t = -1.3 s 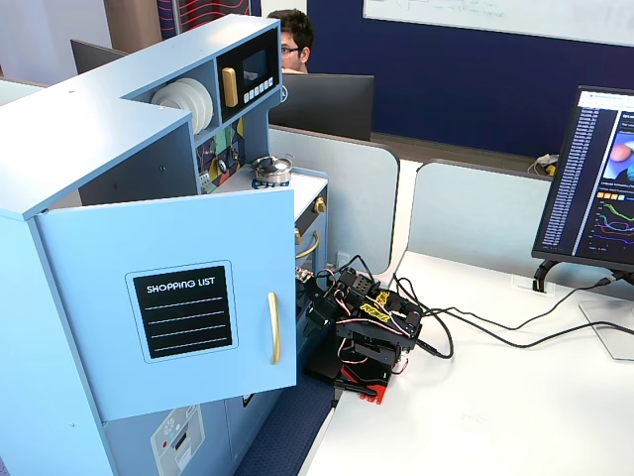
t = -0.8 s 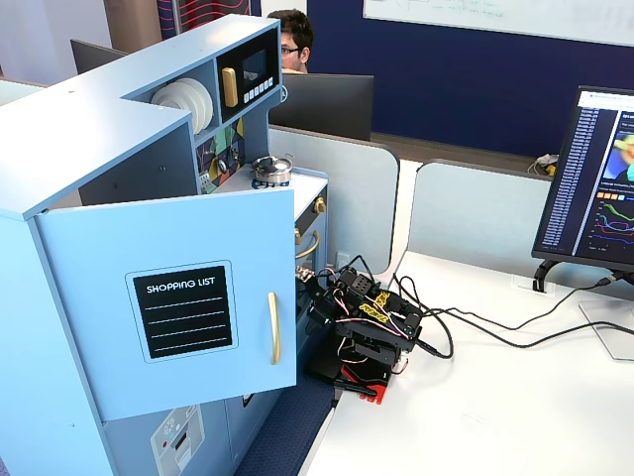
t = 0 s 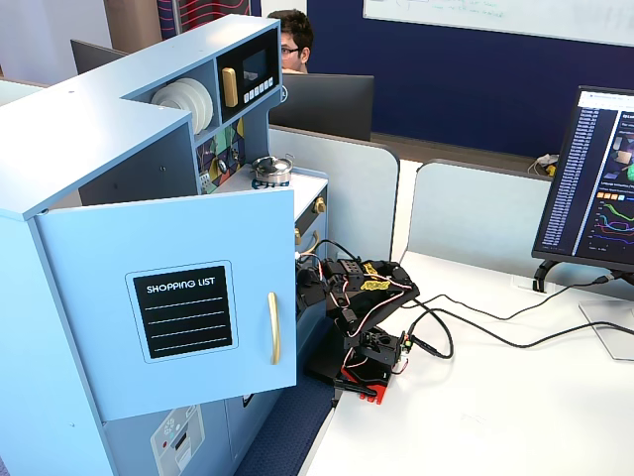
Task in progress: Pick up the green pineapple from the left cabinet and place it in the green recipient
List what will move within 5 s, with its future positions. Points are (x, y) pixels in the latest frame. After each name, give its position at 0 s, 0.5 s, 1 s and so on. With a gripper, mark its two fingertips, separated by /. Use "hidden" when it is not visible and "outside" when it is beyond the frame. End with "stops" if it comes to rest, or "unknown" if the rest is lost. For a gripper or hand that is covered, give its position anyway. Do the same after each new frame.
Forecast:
black robot gripper: (263, 307)/(267, 314) (241, 297)/(247, 313) (215, 293)/(222, 313) (203, 295)/(209, 312) (196, 297)/(201, 311) (224, 286)/(229, 299) (255, 274)/(259, 286) (240, 226)/(242, 238) (218, 211)/(221, 227) (203, 201)/(205, 221) (234, 212)/(235, 230)

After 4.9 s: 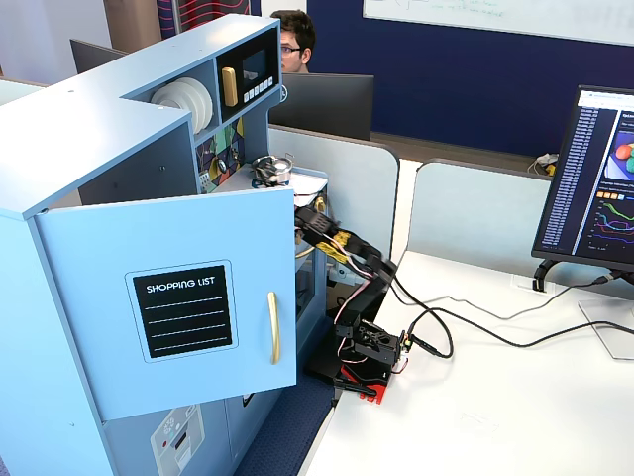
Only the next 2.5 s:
black robot gripper: (225, 205)/(227, 224) (264, 265)/(267, 277) (278, 318)/(282, 325) (280, 335)/(284, 340) (280, 340)/(284, 345) (280, 340)/(284, 345)

